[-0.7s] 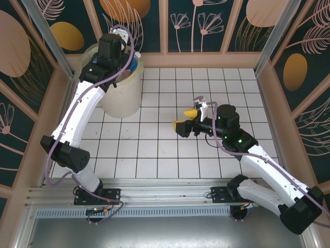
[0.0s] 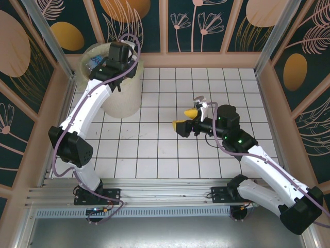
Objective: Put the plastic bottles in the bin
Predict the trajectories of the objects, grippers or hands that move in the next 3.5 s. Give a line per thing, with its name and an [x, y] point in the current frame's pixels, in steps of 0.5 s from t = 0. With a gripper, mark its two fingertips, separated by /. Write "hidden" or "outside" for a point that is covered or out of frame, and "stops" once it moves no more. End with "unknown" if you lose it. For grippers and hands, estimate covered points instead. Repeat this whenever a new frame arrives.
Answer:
robot's left gripper: [117, 60]/[131, 64] [113, 58]/[129, 62] [107, 63]/[129, 65] [94, 101]/[115, 100] [89, 122]/[109, 117] [86, 122]/[105, 117] [85, 118]/[103, 113] [86, 114]/[104, 110]
robot's right gripper: [174, 122]/[184, 113] [174, 122]/[185, 113] [184, 116]/[200, 111] [208, 114]/[227, 115] [227, 119]/[246, 124] [229, 119]/[247, 124] [224, 111]/[241, 114] [223, 110]/[240, 113]

